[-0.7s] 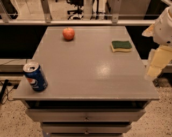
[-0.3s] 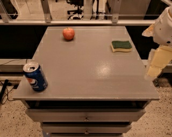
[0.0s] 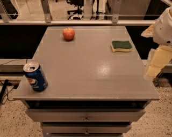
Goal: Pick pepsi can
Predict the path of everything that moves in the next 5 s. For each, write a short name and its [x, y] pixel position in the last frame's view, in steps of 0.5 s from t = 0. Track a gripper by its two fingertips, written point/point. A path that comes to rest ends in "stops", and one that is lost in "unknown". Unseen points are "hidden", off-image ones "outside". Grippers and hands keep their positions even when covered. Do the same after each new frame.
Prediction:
robot gripper with yellow fingers: [146, 78]/[142, 35] [135, 83]/[132, 44] [129, 85]/[126, 49] [126, 86]/[123, 51] [123, 85]/[120, 51] [114, 84]/[111, 50] [91, 81]/[89, 46] [69, 84]/[71, 49] [55, 87]/[59, 52] [45, 92]/[51, 57] [36, 94]/[43, 62]

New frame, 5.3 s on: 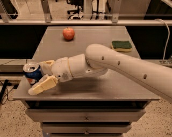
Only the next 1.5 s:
blue pepsi can: [35, 77] [34, 73] [41, 62] [48, 52]
robot gripper with yellow fingers: [30, 93]/[38, 64] [26, 81]/[33, 66] [33, 68]/[41, 56] [41, 58]/[48, 47]

